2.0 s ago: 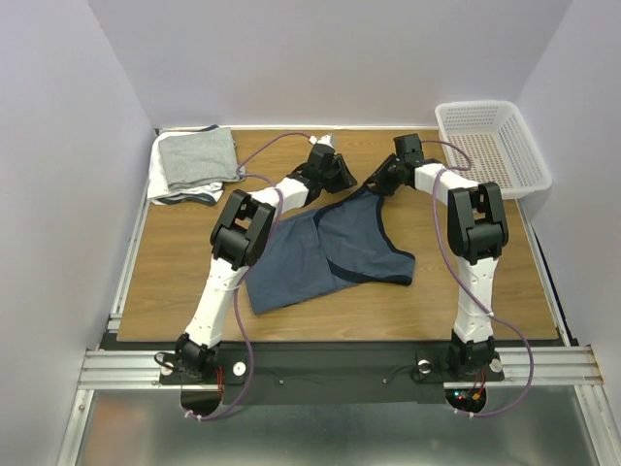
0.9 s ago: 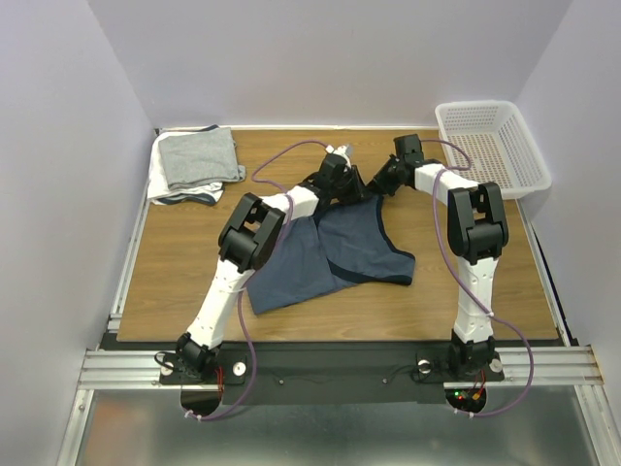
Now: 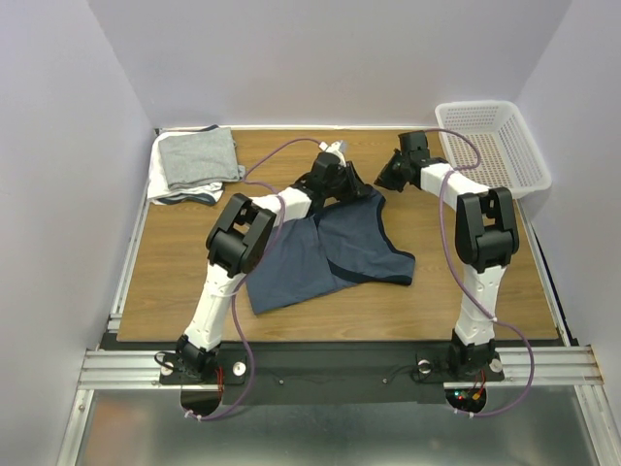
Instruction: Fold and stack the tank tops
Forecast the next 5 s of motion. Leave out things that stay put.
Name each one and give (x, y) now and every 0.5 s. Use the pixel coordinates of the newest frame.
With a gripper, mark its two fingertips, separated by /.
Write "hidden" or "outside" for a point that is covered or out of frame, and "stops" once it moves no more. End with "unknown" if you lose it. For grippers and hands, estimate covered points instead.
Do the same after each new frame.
navy blue tank top: (325, 252) (325, 252) (325, 252) (325, 252) (325, 252) (325, 252) (325, 252) (325, 252) (328, 247) (337, 239) (331, 229)
robot's left gripper: (364, 191)/(370, 189) (363, 187)/(368, 185) (343, 171)/(347, 169) (359, 182)/(363, 180) (369, 192)/(373, 190) (368, 196)/(372, 194) (367, 196)/(371, 194) (368, 196)/(372, 195) (356, 180)/(362, 178) (304, 230)/(309, 227) (281, 219)/(285, 216)
robot's right gripper: (375, 182)/(375, 182) (368, 178)/(378, 187) (368, 189)/(369, 190) (370, 197)/(370, 197) (374, 198)/(374, 198) (378, 197)/(378, 198) (374, 190)/(388, 201) (380, 196)/(381, 197) (383, 187)/(385, 188) (390, 181)/(391, 182) (390, 180)/(392, 181)

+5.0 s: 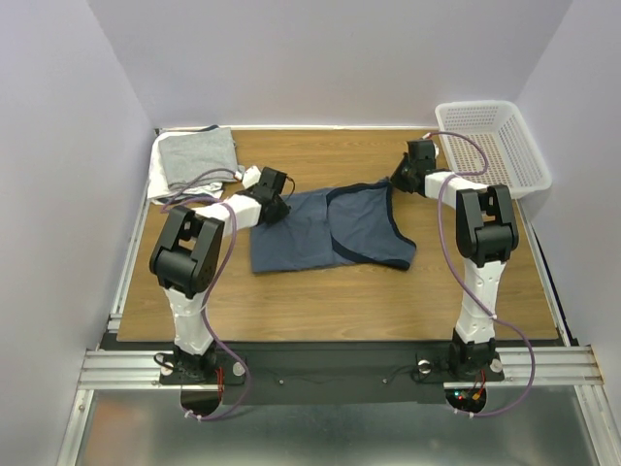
navy blue tank top: (331, 228) (316, 220) stops
robot's left gripper: (280, 216)/(283, 214) (267, 200)/(271, 198) (279, 190)/(286, 187) (368, 193)/(375, 193) (391, 220)/(396, 221) (393, 221)/(397, 222) (391, 225)/(394, 225) (390, 224)/(392, 224) stops
robot's right gripper: (390, 180)/(392, 182) (386, 174)/(399, 183) (392, 203)/(405, 211) (379, 268)/(389, 270) (383, 268)/(393, 271) (383, 264)/(390, 266) (384, 252)/(385, 252) (383, 248)/(390, 250) (381, 258)/(390, 258) (381, 263)/(390, 263) (382, 257)/(390, 257)

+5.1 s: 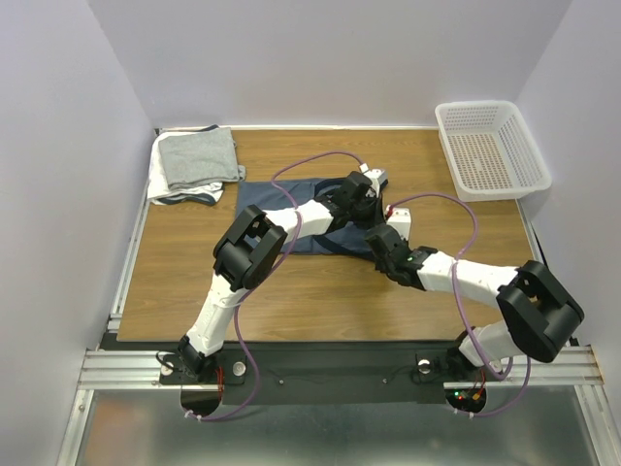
robot's left gripper: (386, 227)/(388, 227) (385, 230)/(386, 230) (384, 231)/(385, 231) (369, 211)/(373, 212) (349, 212)/(350, 212) (353, 220)/(357, 220) (375, 208)/(377, 208) (384, 224)/(385, 225) (374, 218)/(379, 218) (356, 195)/(360, 194) (366, 225)/(368, 225)
robot's right gripper: (382, 258)/(390, 258) (382, 253)/(383, 253) (387, 240)/(387, 240) (386, 238)/(386, 238) (387, 231)/(387, 231) (384, 231)/(384, 231) (388, 228)/(388, 228) (384, 220)/(385, 220) (385, 223)/(389, 224) (388, 224)/(388, 224) (392, 223)/(392, 223)

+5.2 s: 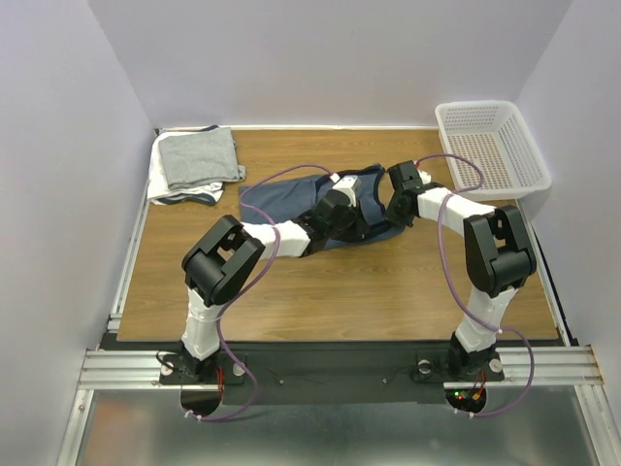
robot's left gripper: (368, 228)/(370, 228) (366, 231)/(368, 231) (372, 218)/(380, 217) (304, 173)/(312, 169) (245, 182)/(252, 177) (231, 172)/(238, 167) (232, 171)/(238, 166) (236, 189)/(242, 184) (238, 207)/(246, 200) (231, 222)/(241, 213) (232, 227)/(241, 217)
robot's right gripper: (393, 222)/(393, 223) (393, 220)/(400, 223) (389, 205)/(408, 215) (372, 197)/(393, 204) (258, 238)/(272, 234) (244, 246)/(257, 240) (242, 254)/(254, 248) (250, 257)/(256, 254) (265, 266)/(265, 266) (267, 273)/(267, 273) (267, 271)/(267, 271)

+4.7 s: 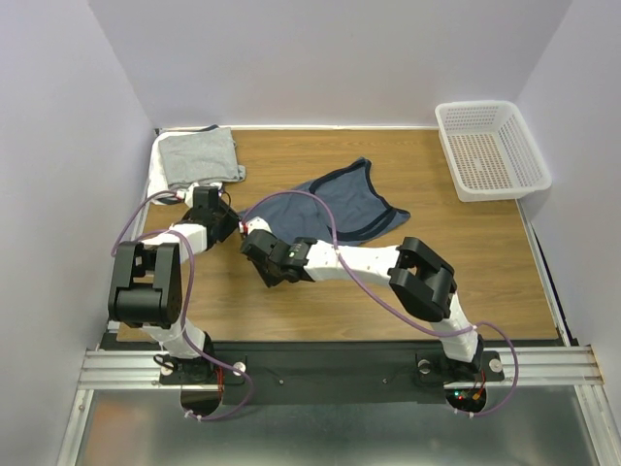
navy blue tank top: (325, 217) (323, 218) (321, 220) (310, 227) (291, 235) (299, 234) (311, 234) (319, 234) (325, 234) stops
robot's left gripper: (232, 229)/(241, 219) (232, 225)/(240, 216) (235, 221)/(237, 219) (218, 208)/(218, 208) (223, 173)/(223, 173) (286, 163)/(286, 163) (330, 174)/(330, 174) (352, 188)/(352, 188) (358, 183)/(370, 179) (274, 176)/(291, 166) (282, 221)/(299, 211)
robot's right gripper: (269, 275)/(269, 275) (267, 267)/(267, 267) (266, 268)/(266, 268) (237, 268)/(237, 268) (223, 257)/(223, 257) (272, 239)/(272, 239) (317, 249)/(317, 249) (342, 267)/(342, 267) (354, 271)/(371, 273) (315, 244)/(332, 243) (296, 254)/(316, 249)

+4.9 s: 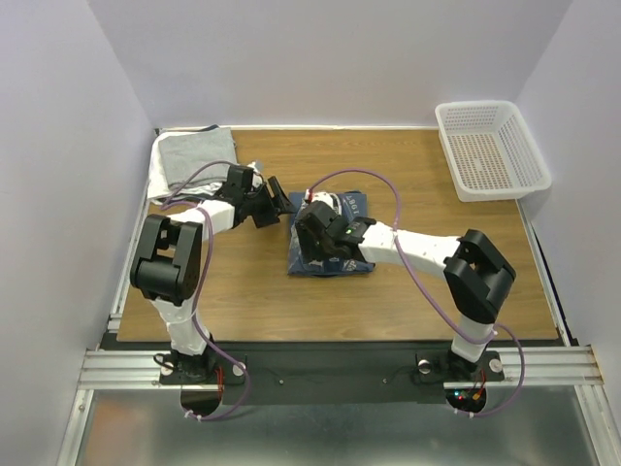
navy blue tank top: (330, 234) (330, 234) (330, 234) (334, 231) (335, 230) (332, 227) (325, 205) (284, 179) (252, 160) (221, 152) (204, 150)
robot's left gripper: (279, 219)/(296, 209) (286, 219)/(302, 209) (285, 218)/(301, 209) (278, 227)/(297, 213) (291, 237)/(309, 219) (304, 232)/(308, 227) (300, 202)/(301, 202) (258, 169)/(259, 169) (227, 141)/(228, 141) (197, 131)/(198, 131) (171, 136)/(171, 136)
robot's right gripper: (303, 254)/(323, 249) (279, 267)/(297, 259) (295, 264)/(296, 263) (307, 249)/(308, 249) (302, 247)/(303, 247) (304, 252)/(305, 252) (291, 251)/(321, 246) (300, 241)/(331, 236) (305, 247)/(336, 241) stops

